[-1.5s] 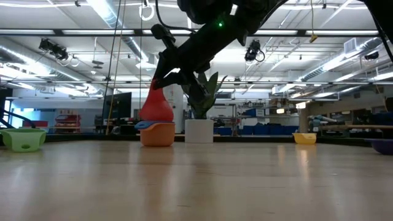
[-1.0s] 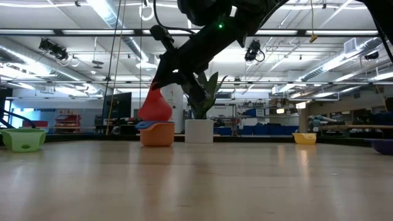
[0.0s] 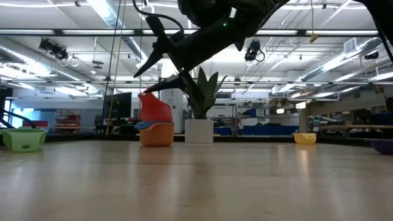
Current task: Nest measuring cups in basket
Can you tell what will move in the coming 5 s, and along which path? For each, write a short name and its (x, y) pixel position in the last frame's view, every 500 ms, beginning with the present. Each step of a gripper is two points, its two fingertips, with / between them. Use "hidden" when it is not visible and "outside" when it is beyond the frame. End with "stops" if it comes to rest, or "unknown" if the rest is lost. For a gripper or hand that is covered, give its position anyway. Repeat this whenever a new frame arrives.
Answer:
red measuring cup: (155, 112) (156, 119) (156, 125) (156, 130) stops
robot's left gripper: outside outside outside outside (15, 5)/outside outside outside outside outside outside outside
robot's right gripper: (135, 78)/(145, 92) (134, 72)/(142, 88) (138, 50)/(138, 50) (187, 28)/(187, 28) outside outside outside outside outside outside outside

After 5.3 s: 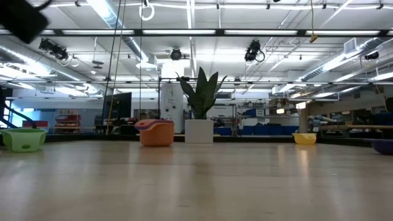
teal measuring cup: hidden (106, 54) (141, 80) (152, 107) (153, 121) (154, 127) stops
robot's left gripper: outside (100, 51)/(100, 50) (155, 78)/(155, 78) (161, 113)/(162, 112) (159, 115)/(164, 114) (167, 83)/(172, 81) (173, 38)/(177, 35) (168, 5)/outside outside outside outside
robot's right gripper: outside outside outside outside outside outside (275, 19)/(275, 19) (292, 47)/(293, 48) (289, 79)/(294, 79) (293, 113)/(301, 110) (289, 121)/(297, 120)

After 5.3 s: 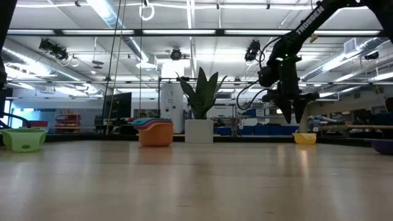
yellow measuring cup: (305, 138) (305, 138) (305, 138) (305, 138) (305, 138) (305, 138) (297, 121) (286, 93) (274, 65) (244, 51) (215, 36)
robot's left gripper: outside outside outside outside outside outside outside (160, 2)/outside outside outside outside
robot's right gripper: (288, 123)/(297, 123) (293, 131)/(301, 130) (292, 133)/(300, 132) (290, 133)/(298, 132) (291, 133)/(298, 132) (291, 139)/(295, 139) (298, 128)/(298, 128) (285, 92)/(286, 92) (262, 63)/(263, 64) (204, 37)/(205, 37) (196, 24)/(197, 25)

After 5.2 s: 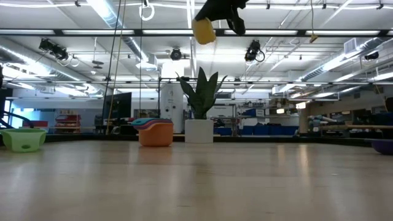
red measuring cup: (155, 130) (155, 130) (155, 130) (162, 130) (168, 130) (194, 130) (201, 130) (201, 130) (201, 130) (203, 130) (212, 131)
orange measuring cup: (156, 134) (156, 134) (156, 134) (163, 135) (170, 135) (196, 135) (202, 135) (202, 135) (202, 135) (204, 135) (213, 136)
blue measuring cup: (155, 132) (155, 132) (155, 132) (162, 132) (168, 133) (194, 133) (201, 133) (201, 133) (201, 133) (203, 133) (212, 133)
teal measuring cup: (154, 127) (154, 127) (154, 127) (160, 127) (167, 127) (193, 127) (199, 127) (200, 127) (200, 127) (201, 127) (209, 128)
yellow measuring cup: (203, 31) (204, 31) (208, 17) (211, 14) (215, 11) (221, 24) (227, 42) (213, 69) (203, 94) (210, 110) (212, 118)
robot's left gripper: outside (110, 36)/(113, 34) (113, 101)/(117, 102) (125, 127)/(127, 128) (145, 142)/(147, 143) (178, 136)/(181, 136) (165, 109)/(167, 109) (135, 69)/(138, 67) (126, 60)/(128, 58) stops
robot's right gripper: (196, 21)/(197, 22) (197, 20)/(197, 21) (202, 4)/(202, 5) outside outside/(209, 0) (213, 15)/(214, 16) (223, 33)/(224, 34) (199, 62)/(200, 62) (194, 91)/(195, 92) (201, 105)/(201, 106) (201, 114)/(203, 115)

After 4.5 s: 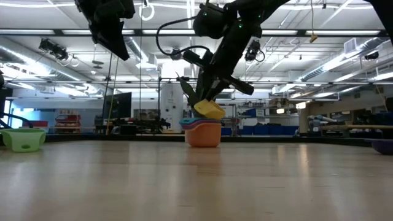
red measuring cup: (203, 130) (212, 131) (206, 131) (204, 131) (202, 131) stops
orange measuring cup: (204, 135) (213, 136) (206, 136) (204, 136) (202, 136) stops
blue measuring cup: (203, 133) (212, 133) (206, 133) (204, 133) (202, 133) stops
teal measuring cup: (201, 127) (209, 128) (204, 128) (203, 128) (201, 127) stops
yellow measuring cup: (210, 110) (212, 118) (208, 122) (206, 123) (204, 124) (202, 124) stops
robot's left gripper: (126, 60)/(127, 59) (126, 60)/(127, 59) (125, 61)/(126, 59) (125, 61)/(126, 59) (125, 61)/(126, 59) (125, 61)/(125, 60) (125, 61)/(125, 60) (123, 83)/(126, 81) (147, 118)/(149, 118) (171, 133)/(172, 133) (177, 133)/(178, 133)
robot's right gripper: (201, 105)/(201, 106) (201, 114)/(203, 115) (190, 122)/(194, 125) (188, 121)/(194, 125) (181, 108)/(188, 116) (182, 75)/(186, 82) (210, 35)/(212, 39) (239, 58)/(240, 58) (233, 95)/(233, 95) (219, 119)/(219, 119) (210, 121)/(210, 121)

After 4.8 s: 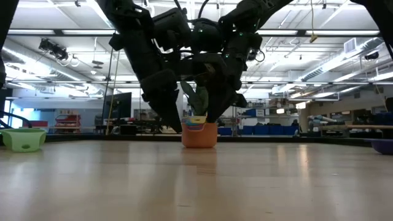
green measuring cup: (24, 140) (24, 140) (24, 140) (24, 140) (24, 140) (24, 140) (24, 140) (21, 140) (19, 138) (69, 102) (147, 57)
robot's left gripper: (179, 132)/(179, 132) (152, 121)/(152, 120) (96, 77)/(102, 74) (61, 73)/(64, 72) (32, 72)/(44, 72) (41, 85)/(54, 88) (39, 117)/(53, 120) (30, 144)/(45, 145) (32, 146)/(36, 147) (89, 108)/(90, 108) (160, 57)/(161, 57)
robot's right gripper: (211, 122)/(211, 122) (220, 97)/(220, 97) (226, 42)/(226, 42) (230, 29)/(230, 29) (227, 26)/(227, 26) (223, 22)/(223, 23) (223, 22)/(223, 22) (218, 17)/(218, 17) (213, 11)/(214, 11) (218, 10)/(218, 11) outside

